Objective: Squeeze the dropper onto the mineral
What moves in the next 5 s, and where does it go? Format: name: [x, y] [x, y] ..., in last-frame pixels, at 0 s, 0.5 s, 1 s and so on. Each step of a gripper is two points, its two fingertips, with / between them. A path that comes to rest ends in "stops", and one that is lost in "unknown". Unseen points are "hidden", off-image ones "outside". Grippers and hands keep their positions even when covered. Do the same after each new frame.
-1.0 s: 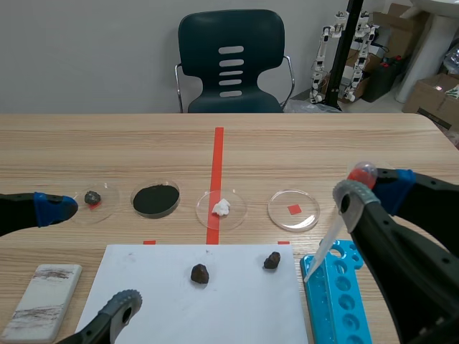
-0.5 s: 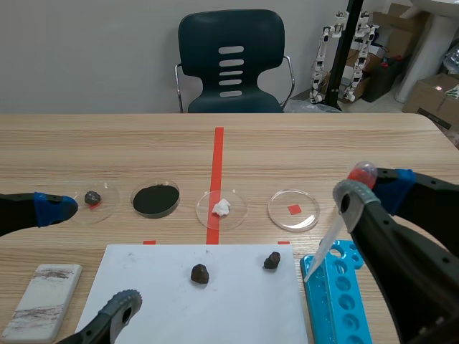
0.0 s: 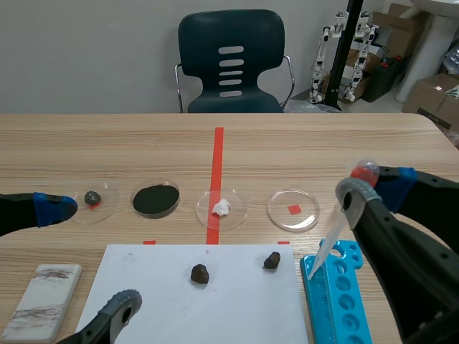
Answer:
clear plastic dropper with red tape: [343, 213] [336, 133] [266, 113] [229, 131] [221, 153] [219, 158] [219, 160] [219, 162] [219, 162] [219, 160] [229, 148]
robot's right gripper: [353, 190]/[365, 182] [334, 111]/[344, 104] [263, 95]/[270, 89] [225, 112]/[232, 109] [215, 131]/[221, 127] [214, 135]/[220, 132] [215, 138]/[221, 135] [217, 137]/[219, 136] [218, 137]/[219, 136] [217, 134]/[219, 133] [214, 125]/[215, 124]

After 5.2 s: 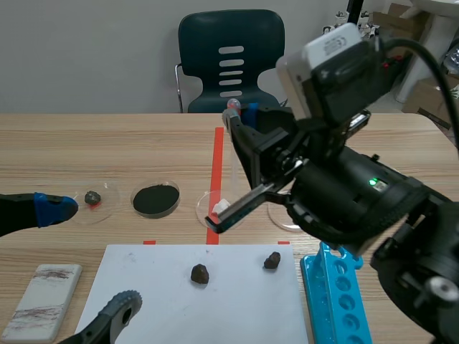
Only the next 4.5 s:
clear plastic dropper with red tape: [234, 143] [279, 206] [297, 238] [299, 244] stops
robot's right gripper: [230, 117]/[232, 116] [288, 179]/[290, 177] [307, 219]/[310, 217] [307, 213]/[309, 211] [304, 224]/[307, 222] stops

